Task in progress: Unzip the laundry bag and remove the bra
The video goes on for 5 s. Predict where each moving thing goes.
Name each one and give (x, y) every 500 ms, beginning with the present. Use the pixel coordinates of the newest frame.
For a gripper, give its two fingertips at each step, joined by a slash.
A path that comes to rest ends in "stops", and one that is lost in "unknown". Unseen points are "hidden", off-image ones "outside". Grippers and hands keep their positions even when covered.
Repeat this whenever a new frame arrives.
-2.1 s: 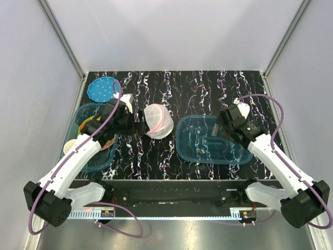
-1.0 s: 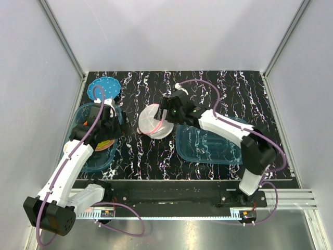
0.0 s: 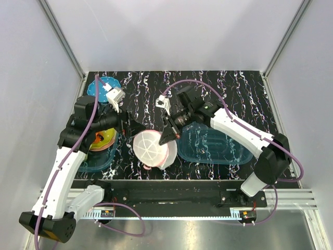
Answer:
white mesh laundry bag with pink zipper: (155, 149) (156, 150) (153, 143) (147, 132) (150, 122) (152, 122) (161, 122) (161, 123) (160, 122) (158, 123) (143, 131)
robot's left gripper: (135, 118)/(146, 126) (147, 129)/(154, 138) (150, 134)/(150, 134) (145, 116)/(145, 116) (147, 108)/(147, 108) (138, 111)/(148, 101) (127, 131)/(138, 121) (141, 132)/(145, 119) (143, 128)/(145, 115) (144, 124)/(145, 118) (138, 120)/(138, 120)
robot's right gripper: (160, 143)/(160, 143) (160, 146)/(160, 146) (163, 130)/(168, 125) (168, 132)/(179, 132) (156, 127)/(160, 128) (160, 122)/(160, 122) (157, 117)/(157, 117) (156, 117)/(156, 117) (155, 117)/(155, 117) (156, 116)/(156, 116) (164, 122)/(175, 124)

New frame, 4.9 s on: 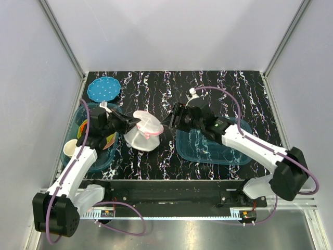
white mesh laundry bag with pink zipper: (144, 131) (139, 133) (138, 134) (137, 134) (137, 134) (136, 133) (139, 133) (148, 135) (154, 133) stops
robot's left gripper: (139, 119)/(139, 119) (133, 121)/(133, 121) (132, 122)/(132, 122) (132, 122)/(132, 122) (132, 123)/(132, 123) (132, 122)/(132, 122) (132, 122)/(132, 122) (140, 117)/(140, 117) (134, 111)/(146, 101) (139, 138)/(149, 126) (145, 121)/(145, 121)
robot's right gripper: (162, 123)/(172, 126) (141, 142)/(151, 140) (137, 139)/(142, 138) (135, 136)/(139, 135) (136, 137)/(142, 136) (137, 134)/(140, 134) (147, 133)/(147, 133) (165, 137)/(165, 137) (153, 139)/(153, 139) (152, 141)/(152, 141) (162, 140)/(162, 140)

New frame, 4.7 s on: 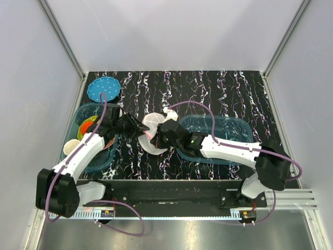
robot's left gripper: (146, 131)/(148, 128) (146, 115)/(146, 115) (135, 117)/(147, 107) (141, 135)/(149, 126) (144, 121)/(144, 121) (139, 113)/(151, 104) (137, 134)/(148, 123) (148, 128)/(148, 128) (145, 120)/(145, 120) (138, 117)/(149, 109) (130, 132)/(143, 124)
robot's right gripper: (152, 141)/(152, 141) (165, 139)/(165, 139) (156, 142)/(156, 142) (154, 143)/(154, 143) (166, 144)/(166, 144) (153, 140)/(153, 140) (152, 140)/(152, 140) (154, 143)/(154, 143) (166, 145)/(166, 145) (165, 147)/(165, 147) (164, 149)/(164, 149)

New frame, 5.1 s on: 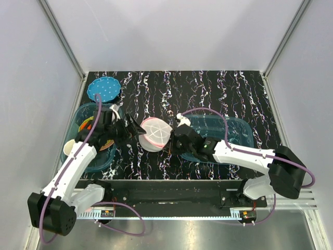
white mesh laundry bag with pink zipper: (155, 134) (155, 134) (151, 134) (155, 132) (145, 126) (149, 129) (148, 132) (144, 133) (145, 132) (147, 132) (151, 133)
robot's left gripper: (132, 141)/(145, 132) (145, 136)/(156, 126) (148, 122)/(148, 122) (148, 120)/(148, 120) (144, 116)/(144, 116) (147, 121)/(147, 121) (148, 121)/(148, 121) (140, 126)/(151, 118) (123, 127)/(135, 121) (132, 132)/(132, 132) (132, 132)/(132, 132)
robot's right gripper: (164, 149)/(164, 149) (161, 148)/(161, 148) (165, 146)/(165, 146) (167, 148)/(167, 148) (163, 147)/(169, 147) (147, 135)/(160, 132) (148, 132)/(148, 132) (161, 134)/(161, 134) (160, 134)/(160, 134) (165, 134)/(165, 134) (168, 126)/(179, 125)

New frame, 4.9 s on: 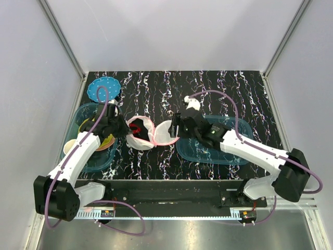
white mesh laundry bag with pink zipper: (151, 133) (150, 134) (147, 135) (148, 134) (151, 138) (152, 144) (152, 148) (153, 145) stops
black bra: (141, 131) (138, 132) (137, 133) (138, 133) (140, 136) (143, 139) (146, 141) (148, 137) stops
red bra: (137, 130) (135, 131) (133, 131) (135, 130) (141, 127) (145, 126) (146, 127) (143, 129) stops
robot's right gripper: (169, 130)/(181, 130) (136, 128)/(146, 126) (132, 136)/(142, 135) (135, 134)/(135, 134) (147, 114)/(147, 114) (150, 108)/(150, 108) (147, 111)/(147, 111) (148, 125)/(151, 125) (160, 133)/(170, 132) (152, 149)/(164, 147) (154, 143)/(154, 143)

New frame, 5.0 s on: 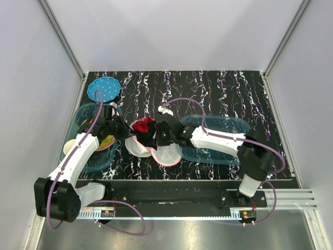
white mesh laundry bag with pink zipper: (153, 144) (152, 149) (152, 148) (153, 149) (152, 149) (152, 149) (152, 149) (153, 146) (154, 142) (153, 139) (150, 134)
black bra: (149, 136) (149, 134) (146, 130) (170, 111) (212, 129) (228, 143) (229, 147) stops
red bra: (143, 128) (140, 134) (139, 136) (141, 138) (141, 137) (141, 137) (141, 138) (142, 136) (154, 132) (178, 127) (192, 132)
robot's right gripper: (155, 143)/(155, 143) (158, 125)/(158, 125) (147, 112)/(147, 112) (166, 81)/(166, 81) (222, 95)/(222, 95) (188, 117)/(205, 116) (137, 138)/(150, 136) (143, 132)/(143, 132) (145, 121)/(145, 121) (175, 101)/(175, 101) (198, 125)/(209, 128)

